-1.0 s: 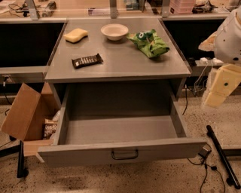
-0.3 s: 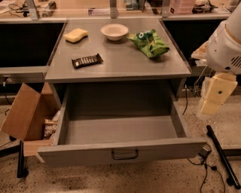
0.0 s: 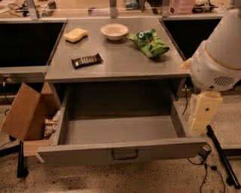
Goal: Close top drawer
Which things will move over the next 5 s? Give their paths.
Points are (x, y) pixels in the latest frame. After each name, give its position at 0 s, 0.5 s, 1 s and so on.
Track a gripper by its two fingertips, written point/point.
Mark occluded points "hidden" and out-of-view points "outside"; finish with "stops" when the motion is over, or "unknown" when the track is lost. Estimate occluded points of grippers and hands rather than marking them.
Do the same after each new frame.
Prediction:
grey top drawer: (121, 124) (121, 124) (121, 124) (121, 124) (121, 124) (121, 124) (121, 124) (121, 122) (120, 116) (120, 113) (120, 113)
robot gripper with yellow fingers: (180, 68)/(194, 134) (166, 119)/(175, 156) (162, 144)/(168, 167) (163, 155)/(166, 172) (164, 166)/(163, 178) (161, 159)/(160, 170) (159, 156)/(158, 167) (159, 151)/(160, 173) (158, 139)/(164, 191) (158, 139)/(164, 188) (158, 142)/(161, 167)

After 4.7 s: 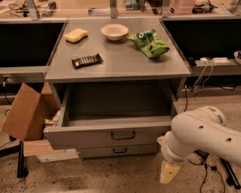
grey top drawer: (120, 113) (120, 113) (120, 113) (120, 113) (120, 112) (120, 112) (120, 107) (119, 102) stops
robot gripper with yellow fingers: (158, 139)/(163, 182) (157, 143)/(160, 160) (156, 142)/(157, 147) (155, 139)/(155, 143) (154, 137)/(154, 141) (154, 136)/(154, 141) (153, 126)/(157, 151) (153, 115)/(160, 161) (153, 117)/(157, 148) (151, 120)/(153, 132) (152, 118)/(153, 125)

